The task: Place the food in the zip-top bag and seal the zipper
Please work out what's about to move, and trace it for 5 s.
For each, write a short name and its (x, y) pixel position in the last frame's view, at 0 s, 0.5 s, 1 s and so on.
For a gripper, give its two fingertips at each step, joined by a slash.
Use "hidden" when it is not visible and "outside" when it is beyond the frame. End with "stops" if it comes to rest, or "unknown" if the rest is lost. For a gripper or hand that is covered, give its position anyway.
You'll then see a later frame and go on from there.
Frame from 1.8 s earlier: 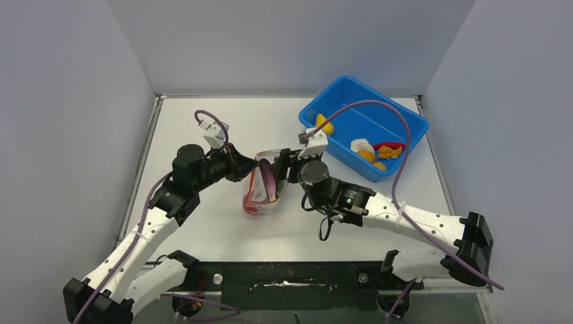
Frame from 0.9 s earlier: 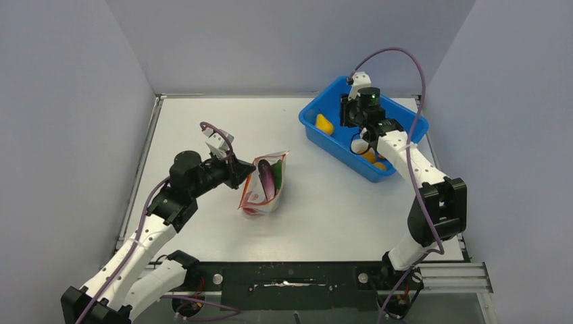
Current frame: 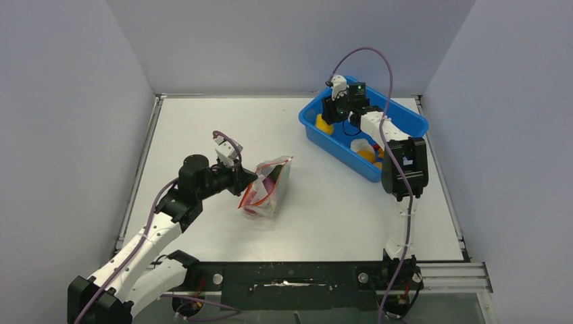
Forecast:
yellow toy pear: (324, 124) (325, 127) (330, 131) (330, 131) (329, 130) (328, 126) (355, 113) (357, 106) (345, 101) (329, 113) (290, 144)
robot's left gripper: (257, 175)/(257, 175) (256, 174)/(256, 174) (256, 175)/(256, 175) (256, 174)/(256, 174) (254, 175)/(254, 175) (253, 176)/(253, 176) (253, 177)/(253, 177) (253, 176)/(253, 176) (257, 159)/(257, 159) stops
robot's right gripper: (323, 116)/(330, 112) (319, 116)/(325, 113) (322, 116)/(322, 116) (332, 95)/(332, 95) (325, 115)/(336, 108) (324, 134)/(334, 126) (353, 126)/(363, 123) (355, 116)/(366, 113) (342, 111)/(354, 107) (325, 124)/(337, 120) (284, 163)/(294, 155)

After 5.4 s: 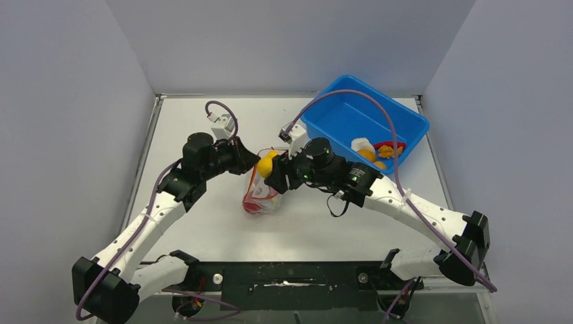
clear zip-top bag with red zipper: (267, 181) (267, 181) (267, 181) (267, 181) (267, 181) (267, 181) (267, 182) (267, 187) (265, 195) (264, 200) (263, 200)
yellow toy pear: (268, 165) (270, 164) (270, 164) (270, 164) (272, 165) (273, 166) (277, 181) (278, 193) (265, 205) (266, 211) (266, 213)
purple toy eggplant: (270, 181) (270, 181) (270, 181) (270, 181) (270, 181) (270, 181) (269, 179) (269, 179) (270, 191) (272, 196) (272, 197)
green toy cucumber: hidden hidden hidden hidden hidden hidden hidden (281, 179) (281, 189) (282, 196) (281, 199)
dark green toy avocado: hidden hidden hidden hidden hidden hidden hidden (286, 175) (287, 187) hidden hidden
robot's left gripper: (260, 158)/(260, 158) (260, 158)/(260, 158) (260, 157)/(260, 157) (260, 157)/(260, 157) (260, 157)/(260, 157) (260, 158)/(260, 158) (259, 158)/(259, 158) (261, 165)/(261, 165) (265, 176)/(265, 176) stops
robot's right gripper: (267, 180)/(278, 172) (269, 179)/(280, 171) (269, 179)/(282, 171) (268, 179)/(283, 169) (270, 179)/(285, 168) (271, 176)/(286, 165) (269, 178)/(286, 165) (284, 182)/(297, 163) (299, 202)/(303, 188) (294, 210)/(297, 194) (288, 205)/(290, 192)

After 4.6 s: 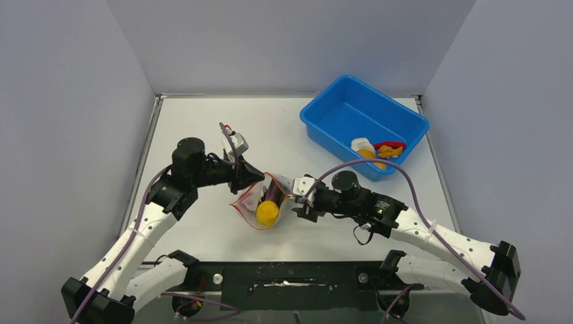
yellow toy pear: (268, 212) (265, 213) (253, 208) (251, 212) stops
purple toy eggplant: (273, 196) (272, 197) (272, 200) (272, 203) (270, 207) (269, 209) stops
green toy cucumber: (282, 198) (281, 200) (277, 208) (277, 210) (275, 212) (274, 214) stops
robot's left gripper: (265, 176)/(265, 176) (265, 176)/(265, 176) (260, 172)/(263, 178) (260, 173)/(263, 190) (283, 191)/(283, 201) (286, 188)/(286, 198) (286, 185)/(286, 198) (288, 185)/(288, 197) (287, 183)/(287, 197) (284, 182)/(285, 200) (283, 183)/(284, 202)
robot's right gripper: (292, 208)/(295, 193) (288, 202)/(289, 194) (290, 196)/(290, 196) (286, 193)/(286, 193) (285, 194)/(285, 194) (286, 195)/(286, 195) (285, 196)/(285, 196) (285, 197)/(285, 197) stops

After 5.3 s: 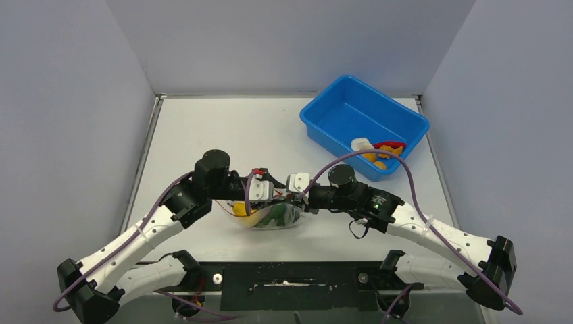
clear zip-top bag with red zipper: (263, 204) (267, 203) (270, 203) (268, 204) (270, 204) (274, 205) (278, 206) (283, 203) (293, 196) (299, 192) (298, 194)
yellow toy pear: (246, 212) (250, 212) (253, 212) (251, 212) (251, 211) (254, 210) (258, 212) (264, 213) (273, 206) stops
purple toy eggplant: (266, 209) (270, 208) (272, 208) (268, 209) (269, 209) (272, 209) (276, 208) (284, 204) (293, 196) (300, 192) (299, 197)
green toy cucumber: (269, 215) (274, 213) (278, 212) (278, 213) (279, 213) (281, 213) (285, 210) (291, 206) (300, 198) (308, 194) (308, 198)
dark green toy avocado: (284, 215) (289, 213) (293, 212) (291, 213) (291, 214) (294, 215) (299, 210) (306, 205) (314, 196) (321, 194) (322, 198)
robot's left gripper: (286, 190)/(286, 200) (287, 195)/(287, 196) (282, 194)/(282, 195) (282, 195)/(282, 196) (282, 194)/(282, 195) (282, 194)/(282, 195) (277, 193)/(277, 194) (271, 192)/(271, 193) (267, 192)/(267, 193) (260, 194)/(261, 195) (256, 196)/(256, 197)
robot's right gripper: (283, 200)/(283, 200) (284, 199)/(284, 199) (288, 194)/(288, 194) (284, 201)/(285, 194) (279, 195)/(279, 195) (284, 196)/(284, 196) (294, 188)/(294, 188) (304, 176)/(304, 176) (321, 165)/(321, 165) (334, 159)/(334, 159) (334, 167)/(334, 167)

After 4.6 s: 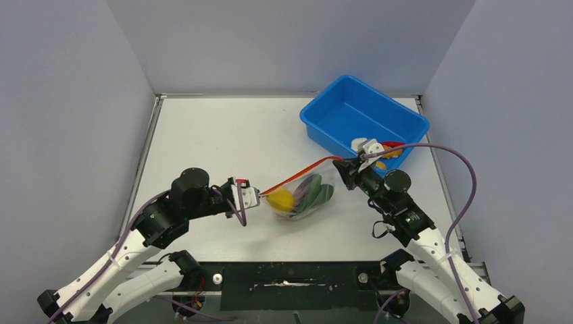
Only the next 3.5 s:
clear zip-top bag with red zipper: (300, 191) (297, 194) (289, 202) (276, 185) (254, 172) (245, 169) stops
yellow toy pear: (279, 200) (276, 206) (270, 210) (259, 196) (236, 183) (227, 180) stops
purple toy eggplant: (302, 192) (299, 199) (290, 206) (283, 200) (262, 188) (249, 181) stops
green toy cucumber: (310, 193) (307, 200) (295, 206) (284, 193) (261, 180) (255, 170) stops
red toy fruit: hidden (279, 221) (271, 225) (268, 217) (250, 205) (243, 198) stops
dark green toy avocado: (323, 193) (321, 200) (308, 207) (301, 195) (280, 182) (271, 178) stops
white toy garlic: hidden hidden hidden (286, 212) (268, 202) (257, 189) (253, 183) (253, 183)
robot's left gripper: (259, 194)/(259, 195) (253, 197)/(254, 198) (254, 190)/(255, 191) (236, 170)/(237, 171) (209, 158)/(210, 158) (192, 153)/(204, 150) (206, 144)/(223, 142) (223, 146)/(239, 149)
robot's right gripper: (335, 160)/(335, 160) (333, 169)/(333, 169) (325, 167)/(341, 156) (330, 167)/(352, 151) (331, 166)/(354, 150) (332, 164)/(355, 153) (338, 158)/(363, 155) (344, 154)/(369, 154)

